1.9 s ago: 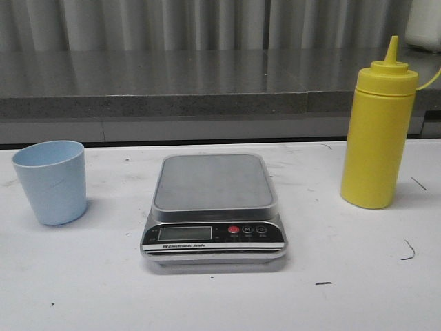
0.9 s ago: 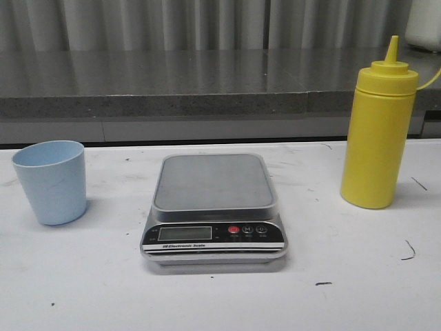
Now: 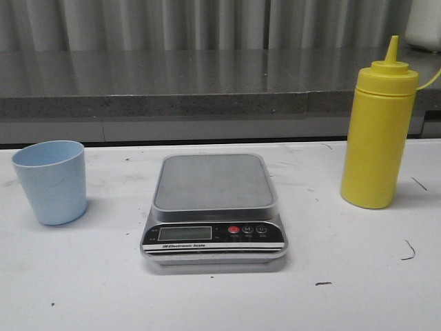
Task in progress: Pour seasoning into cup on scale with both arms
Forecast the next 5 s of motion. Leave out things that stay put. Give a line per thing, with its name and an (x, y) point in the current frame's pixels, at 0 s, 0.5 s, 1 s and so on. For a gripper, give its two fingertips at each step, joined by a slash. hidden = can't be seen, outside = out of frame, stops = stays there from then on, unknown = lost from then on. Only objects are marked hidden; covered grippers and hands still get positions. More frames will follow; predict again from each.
light blue plastic cup: (52, 182) (52, 182) (52, 182) (52, 182) (51, 182) (59, 169) (80, 136) (101, 103) (167, 110) (186, 125) (205, 140)
robot's left gripper: outside outside outside outside outside (5, 160)/(40, 161) (24, 163)/(28, 163) (61, 85)/(63, 86) (175, 107)/(177, 107) (181, 115)/(193, 117) (155, 63)/(183, 64)

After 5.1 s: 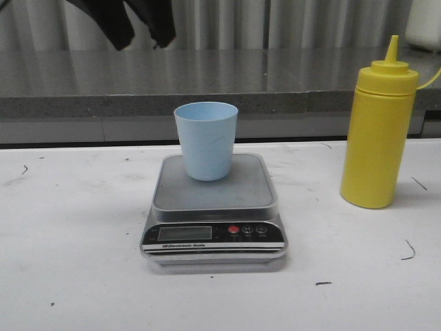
yellow squeeze bottle: (378, 132) (378, 132) (378, 132) (378, 132) (378, 132) (378, 132) (378, 132) (373, 130) (369, 128) (380, 75) (373, 30)
robot's left gripper: (134, 41)/(164, 41) outside outside stops
robot's right gripper: outside outside outside outside outside (419, 133)/outside (379, 161)/(429, 159) (353, 154)/(398, 153) (340, 137)/(376, 136) (348, 82)/(387, 78) (341, 31)/(372, 10)

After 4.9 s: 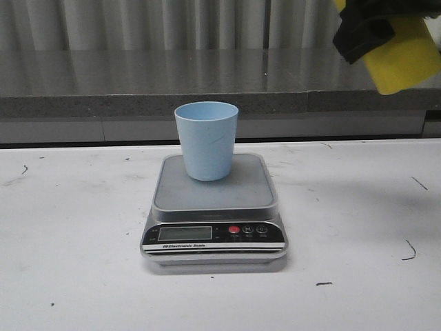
yellow squeeze bottle: (382, 25) (338, 49) (329, 70) (326, 52) (323, 46) (336, 58) (378, 56) (400, 58) (371, 91) (345, 119) (346, 127)
robot's right gripper: (347, 37)/(382, 21) (322, 63)/(338, 29) (332, 106)/(327, 69) (335, 64)/(321, 27) (332, 64)/(317, 27) (332, 85)/(330, 46) (361, 66)/(391, 39) (381, 94)/(420, 84) (329, 109)/(363, 103) (314, 129)/(345, 125) (311, 133)/(347, 129)

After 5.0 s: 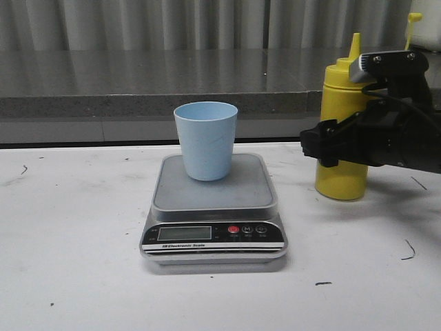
robot's right gripper: (312, 134)/(347, 129) (333, 138)/(372, 133) (377, 167)/(423, 159) outside outside stops

